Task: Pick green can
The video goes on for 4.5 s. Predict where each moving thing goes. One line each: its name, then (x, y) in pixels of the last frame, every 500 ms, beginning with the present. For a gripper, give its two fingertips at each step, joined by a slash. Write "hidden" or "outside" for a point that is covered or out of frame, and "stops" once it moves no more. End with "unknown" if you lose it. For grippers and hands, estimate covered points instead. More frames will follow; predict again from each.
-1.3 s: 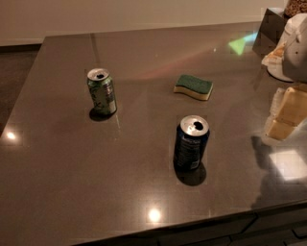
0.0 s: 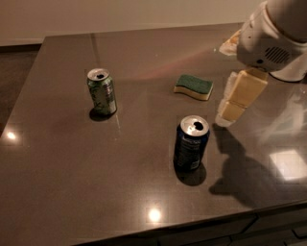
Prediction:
green soda can: (102, 92) (102, 92) (102, 92) (102, 92) (102, 92) (102, 93) (101, 93) (99, 92) (100, 84) (101, 76)
robot gripper: (222, 123)/(221, 50) (193, 117)/(197, 49) (163, 110)/(174, 49) (134, 106)/(151, 51) (113, 106)/(133, 54) (104, 103)/(121, 64) (96, 100)/(109, 74) (89, 97)/(100, 80) (90, 88)/(100, 71) (92, 80)/(102, 62)

